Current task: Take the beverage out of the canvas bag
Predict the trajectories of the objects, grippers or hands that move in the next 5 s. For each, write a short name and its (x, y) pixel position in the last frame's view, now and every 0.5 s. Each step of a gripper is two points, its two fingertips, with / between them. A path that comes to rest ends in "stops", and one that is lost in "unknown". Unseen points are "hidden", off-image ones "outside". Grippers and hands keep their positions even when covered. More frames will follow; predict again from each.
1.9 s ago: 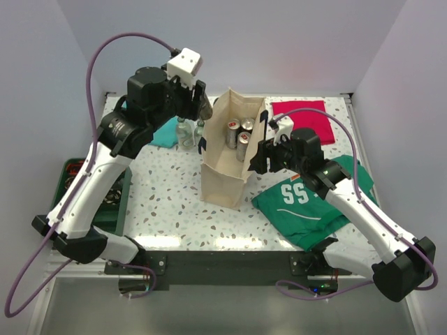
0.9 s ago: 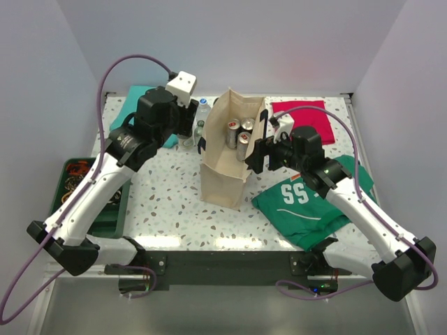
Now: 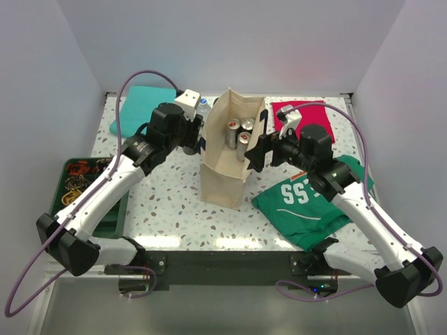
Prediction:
black and yellow can: (189, 142) (192, 149) (193, 153) stops
robot's left gripper: (180, 126)/(196, 132) (183, 137)/(198, 142) (185, 142)/(200, 147) (187, 143)/(202, 147) (187, 145)/(201, 149) (187, 145)/(202, 149) (185, 145)/(200, 149) (183, 134)/(202, 138) (181, 105)/(202, 111) (219, 112)/(233, 124) (233, 125)/(245, 137)
robot's right gripper: (246, 153)/(266, 143) (246, 152)/(267, 142) (245, 152)/(266, 143) (245, 153)/(266, 144) (245, 153)/(266, 144) (245, 153)/(266, 144) (245, 153)/(266, 144) (245, 153)/(266, 144) (251, 149)/(271, 145) (252, 152)/(260, 150) (257, 155)/(261, 154)

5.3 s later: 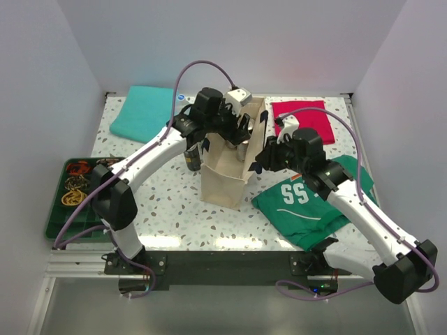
robot's left gripper: (238, 127)/(249, 137) (234, 132)/(246, 141) (232, 133)/(247, 144) (237, 141)/(250, 151) (239, 137)/(254, 147) (240, 138)/(255, 147) (241, 141)/(252, 148) (241, 142)/(252, 148) (241, 143)/(252, 149) (240, 146)/(251, 153) (239, 142)/(251, 149)
robot's right gripper: (256, 157)/(261, 156) (256, 157)/(256, 157) (260, 158)/(260, 158) (260, 159)/(260, 159) (258, 158)/(258, 158) (258, 158)/(258, 158) (258, 158)/(258, 158) (258, 158)/(258, 158) (256, 156)/(258, 156) (249, 158)/(265, 152) (252, 154)/(271, 148)

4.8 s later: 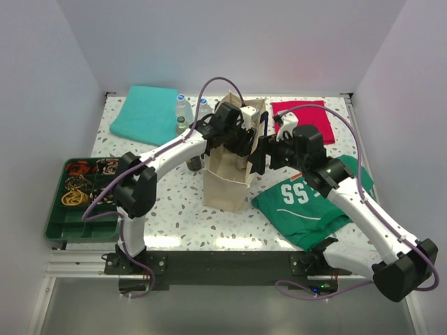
slim silver can: (242, 154) (242, 150) (242, 145) (239, 140) (236, 132) (228, 120) (203, 110) hidden hidden (172, 145) (175, 149)
robot's left gripper: (239, 145)/(250, 152) (240, 139)/(251, 147) (240, 135)/(251, 143) (236, 128)/(248, 136) (232, 122)/(245, 131) (223, 111)/(237, 119) (193, 100)/(210, 106) (169, 109)/(187, 111) (160, 128)/(177, 128) (163, 135)/(178, 135) (168, 140)/(182, 139)
robot's right gripper: (249, 158)/(267, 151) (254, 151)/(273, 145) (254, 151)/(274, 145) (255, 151)/(275, 145) (256, 151)/(277, 145) (256, 151)/(277, 146) (255, 151)/(275, 146) (252, 153)/(271, 147) stops

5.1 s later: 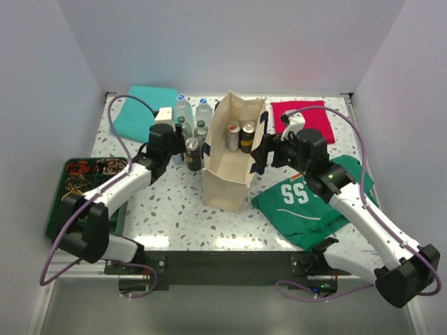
robot's left gripper: (168, 140)/(182, 139) (169, 144)/(183, 142) (172, 143)/(185, 141) (168, 142)/(189, 139) (161, 139)/(184, 135) (167, 115)/(191, 115) (220, 104)/(238, 117) (238, 118)/(252, 133) (236, 123)/(253, 136) (240, 122)/(257, 135) (244, 123)/(260, 136)
robot's right gripper: (252, 152)/(272, 147) (252, 153)/(272, 147) (251, 153)/(271, 148) (251, 153)/(271, 148) (251, 153)/(271, 148) (251, 153)/(271, 148) (259, 148)/(280, 145) (264, 147)/(287, 146) stops

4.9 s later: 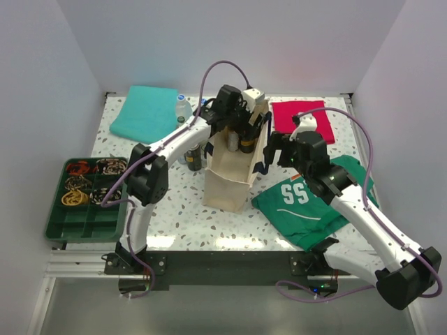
robot's left gripper: (244, 122)/(260, 135) (245, 124)/(260, 137) (245, 124)/(260, 136) (246, 125)/(257, 134) (246, 125)/(257, 134) (245, 129)/(256, 138) (245, 125)/(256, 135) (244, 117)/(256, 127) (242, 120)/(254, 130) (242, 121)/(253, 131) (237, 113)/(249, 124)

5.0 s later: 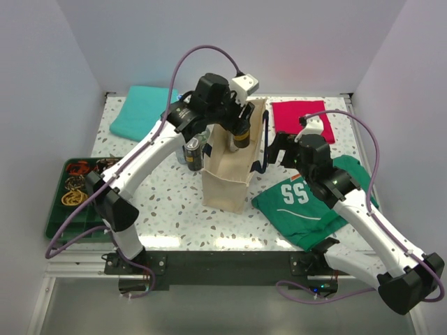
black and yellow can: (242, 131) (232, 127) (217, 121) (204, 118) (195, 128) (186, 150) (188, 161) (192, 166) (195, 170) stops
robot's left gripper: (237, 114)/(249, 125) (225, 110)/(238, 121) (209, 106)/(225, 116) (190, 102)/(208, 111) (178, 110)/(197, 117) (176, 137)/(194, 143) (178, 152)/(194, 158) (184, 155)/(200, 160) (187, 159)/(203, 163) stops
robot's right gripper: (268, 148)/(292, 150) (266, 149)/(290, 150) (266, 148)/(290, 149) (263, 149)/(287, 150) stops

